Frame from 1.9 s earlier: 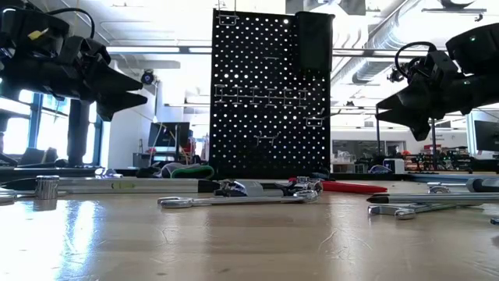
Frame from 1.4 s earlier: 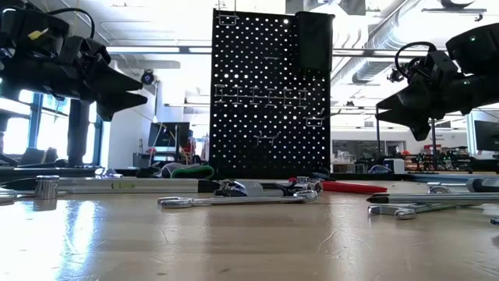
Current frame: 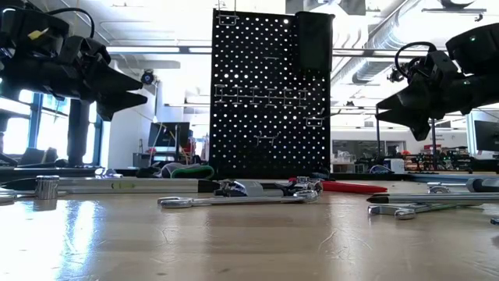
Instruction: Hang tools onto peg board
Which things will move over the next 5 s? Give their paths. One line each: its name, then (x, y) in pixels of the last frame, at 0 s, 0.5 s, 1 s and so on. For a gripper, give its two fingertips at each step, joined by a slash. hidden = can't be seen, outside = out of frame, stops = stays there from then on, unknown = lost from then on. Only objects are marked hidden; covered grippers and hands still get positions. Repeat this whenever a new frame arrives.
robot's left gripper: (147, 100)/(143, 88) (147, 100)/(143, 87) (147, 100)/(143, 87) (147, 101)/(143, 86) (146, 102)/(143, 88) (146, 102)/(143, 88) (147, 101)/(143, 88) (145, 106)/(142, 94) (141, 122)/(141, 111) (140, 126)/(142, 116) (140, 126)/(142, 117)
robot's right gripper: (377, 106)/(376, 116) (377, 106)/(376, 116) (376, 102)/(375, 113) (377, 70)/(373, 82) (377, 72)/(373, 84) (378, 82)/(374, 94) (378, 84)/(375, 96) (374, 70)/(370, 83) (380, 21)/(370, 36) (368, 52)/(353, 70) (340, 96)/(327, 105)

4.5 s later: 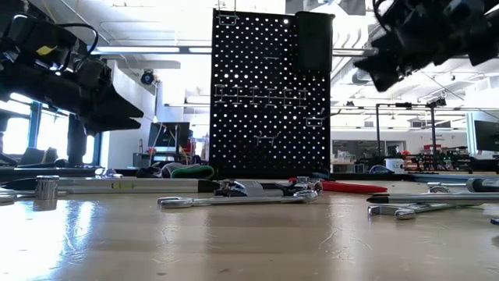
gray and black handled screwdriver: (490, 186) (490, 186) (490, 186) (490, 186) (490, 186) (490, 186) (491, 186) (493, 186) hidden (479, 186) (468, 185)
robot's left gripper: (140, 126)/(142, 116) (140, 126)/(142, 117) (136, 133)/(139, 124) stops
robot's right gripper: (368, 52)/(353, 70) (340, 96)/(327, 105) (341, 143)/(330, 146) (353, 148)/(339, 146) (427, 169)/(408, 167) outside/(475, 152) outside outside/(497, 173) outside (489, 194)/(467, 181) (428, 172)/(427, 171)

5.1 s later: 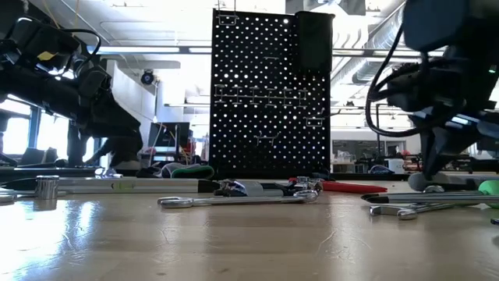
gray and black handled screwdriver: (465, 184) (459, 184) (459, 184) (461, 184) (461, 184) (427, 164) (353, 104) (307, 63) (291, 45) (279, 36) (273, 40)
robot's left gripper: (135, 135)/(139, 126) (135, 135)/(139, 126) (135, 134)/(139, 127) (135, 134)/(139, 127) (135, 134)/(139, 127) (145, 114)/(146, 103) (150, 55)/(146, 41) (179, 30)/(176, 16) (240, 23)/(241, 11) (262, 3)/outside outside
robot's right gripper: (429, 174)/(428, 174) (429, 181)/(418, 176) (424, 160)/(410, 155) (443, 180)/(431, 175) (434, 203)/(427, 200) (382, 168)/(379, 168) (309, 86)/(308, 89) (264, 17)/(264, 22) (262, 14)/(262, 18) stops

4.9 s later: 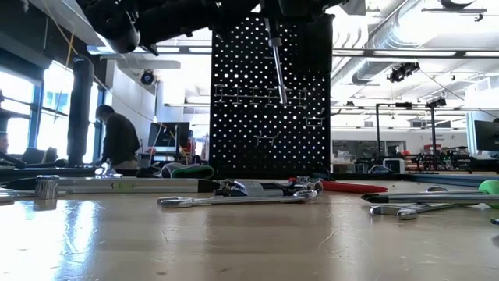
gray and black handled screwdriver: (274, 40) (268, 42) (263, 46) (263, 47) (263, 35) (263, 21) (272, 30) (272, 36) (271, 41) stops
robot's left gripper: outside outside (275, 2)/outside (276, 6)/(276, 1) outside outside outside (284, 1)/(289, 2) (281, 7)/(286, 7) (284, 5)/(290, 6) (287, 5)/(292, 6)
robot's right gripper: (260, 15)/(262, 19) (250, 21)/(252, 25) (250, 20)/(252, 24) (252, 24)/(253, 27) (286, 18)/(291, 21) (311, 42)/(317, 45) (313, 52)/(317, 54) stops

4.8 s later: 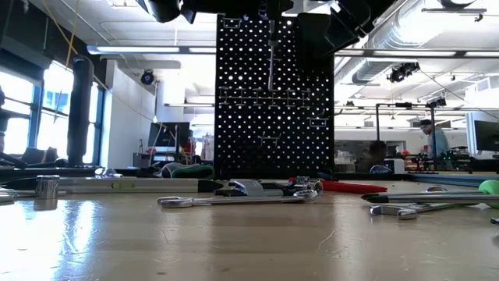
gray and black handled screwdriver: (273, 41) (271, 44) (271, 43) (271, 41) (271, 45) (270, 50) (270, 56) (270, 59) stops
robot's left gripper: (285, 3)/(291, 4) (288, 11)/(295, 13) (279, 5)/(286, 5) outside (275, 7)/(283, 8) (274, 13)/(282, 13) (273, 22)/(281, 22) (273, 28)/(281, 28) (273, 29)/(281, 29) (274, 33)/(282, 32) (279, 28)/(287, 28)

